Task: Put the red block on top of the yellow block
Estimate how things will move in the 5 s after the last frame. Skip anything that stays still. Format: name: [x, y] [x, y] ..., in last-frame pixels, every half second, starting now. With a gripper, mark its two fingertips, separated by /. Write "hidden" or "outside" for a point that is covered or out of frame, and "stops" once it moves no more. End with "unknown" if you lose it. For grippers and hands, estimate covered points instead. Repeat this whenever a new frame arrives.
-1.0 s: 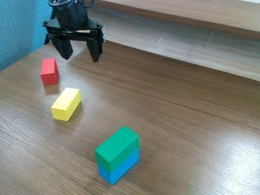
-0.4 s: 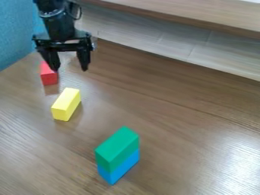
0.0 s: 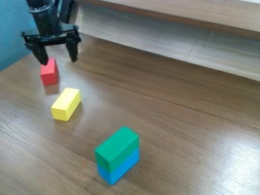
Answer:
red block: [49, 72] [49, 72] [49, 72] [49, 72] [48, 72] [49, 75] [50, 79] [51, 83] [52, 87] [57, 92] [60, 94]
black robot gripper: [45, 65]/[74, 62] [41, 68]/[70, 64] [37, 70]/[65, 67] [35, 74]/[61, 70] [40, 79]/[58, 76] [40, 82]/[58, 79] [39, 86]/[58, 85] [38, 89]/[58, 90] [37, 93]/[57, 96] [42, 98]/[63, 102] [45, 101]/[68, 106]

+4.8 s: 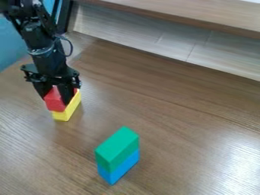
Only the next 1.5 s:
black robot gripper: [45, 101]/[66, 105] [44, 103]/[71, 107] [38, 80]/[68, 83] [36, 64]/[66, 66]

